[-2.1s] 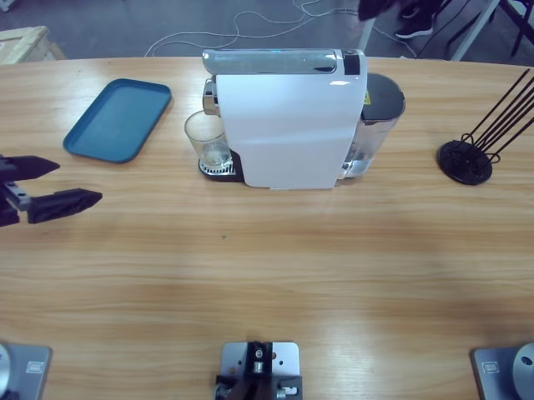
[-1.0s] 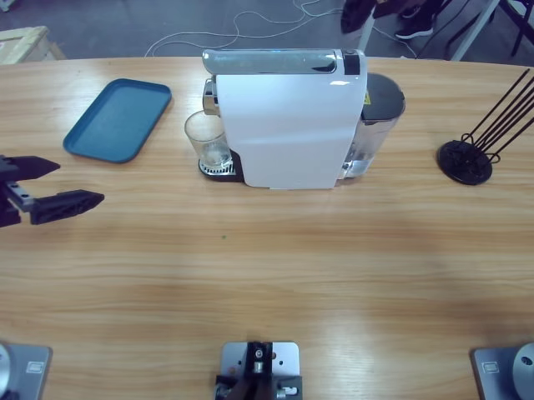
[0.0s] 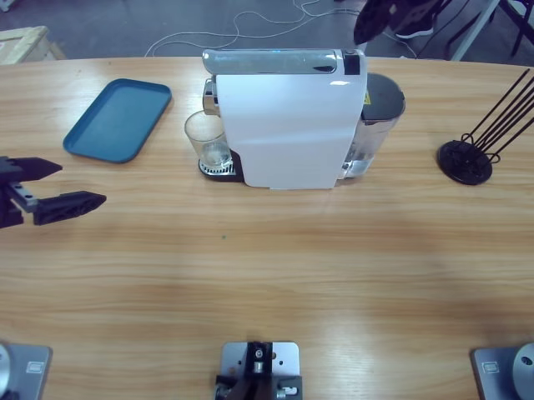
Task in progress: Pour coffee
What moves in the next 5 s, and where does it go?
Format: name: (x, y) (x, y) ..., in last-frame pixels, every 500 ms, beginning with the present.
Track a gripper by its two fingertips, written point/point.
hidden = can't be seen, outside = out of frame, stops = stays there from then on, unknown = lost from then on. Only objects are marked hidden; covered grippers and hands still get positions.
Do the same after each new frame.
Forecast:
right gripper: (356, 44)/(333, 0) (350, 47)/(325, 0) (345, 51)/(317, 8) (347, 40)/(321, 7) (352, 26)/(329, 2) (354, 20)/(332, 0) (352, 27)/(331, 0) (351, 34)/(329, 0) (350, 40)/(328, 2) stops

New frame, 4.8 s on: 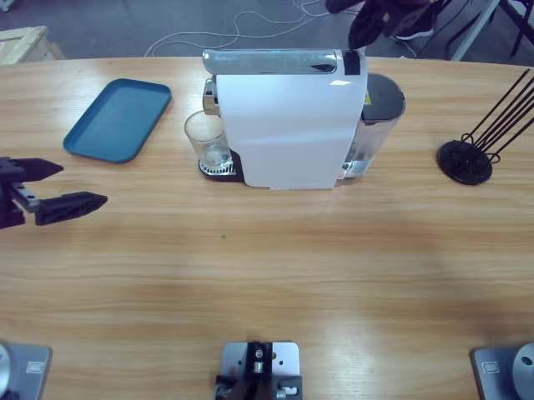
left gripper: (64, 168)/(108, 198) (64, 168)/(108, 198) (64, 162)/(108, 193) (71, 168)/(114, 197) (71, 168)/(114, 197) (71, 168)/(114, 197) (71, 168)/(114, 197) (71, 168)/(114, 197) (71, 168)/(114, 197) (73, 167)/(116, 196) (77, 166)/(119, 196)
right gripper: (351, 49)/(326, 8) (351, 36)/(330, 0) outside (395, 40)/(380, 0) (345, 48)/(324, 0) (350, 44)/(327, 0) (348, 48)/(322, 2) (342, 51)/(312, 8) outside outside (446, 135)/(508, 102)

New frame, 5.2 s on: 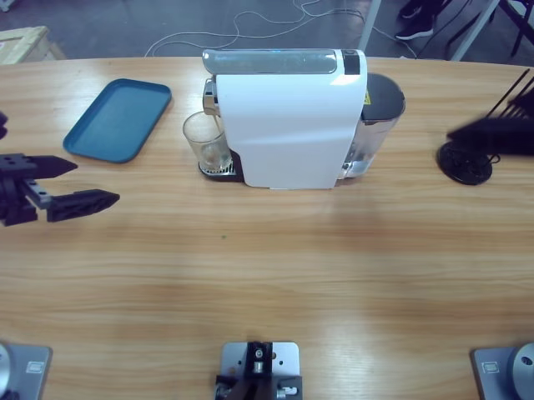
left gripper: (78, 166)/(120, 196) (81, 153)/(124, 187) (86, 146)/(129, 185) (93, 150)/(133, 191) (99, 154)/(136, 198) (102, 155)/(138, 198) (104, 156)/(140, 198) (107, 156)/(143, 197) (111, 154)/(148, 193) (146, 135)/(183, 164) (177, 133)/(210, 157)
right gripper: (446, 135)/(508, 102) (444, 186)/(498, 148) (442, 212)/(490, 165) stops

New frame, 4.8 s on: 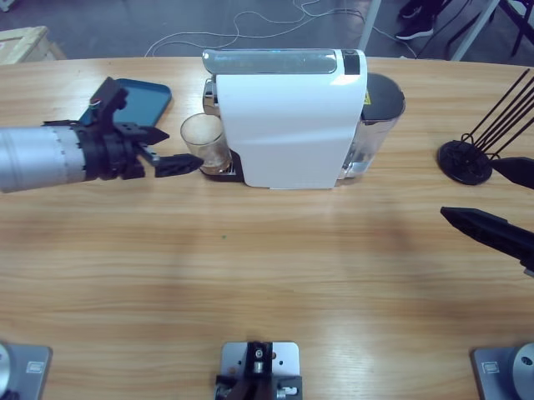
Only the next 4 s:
clear glass cup: (206, 143) (205, 141) (206, 141) (188, 132) (114, 105) (94, 103) (96, 111) stops
left gripper: (169, 136)/(204, 161) (188, 129)/(219, 150) (200, 130)/(230, 149) (187, 126)/(210, 138) (115, 99)/(136, 104) (99, 96)/(119, 101) (63, 92)/(81, 103) (58, 122)/(79, 148) (146, 196)/(174, 235)

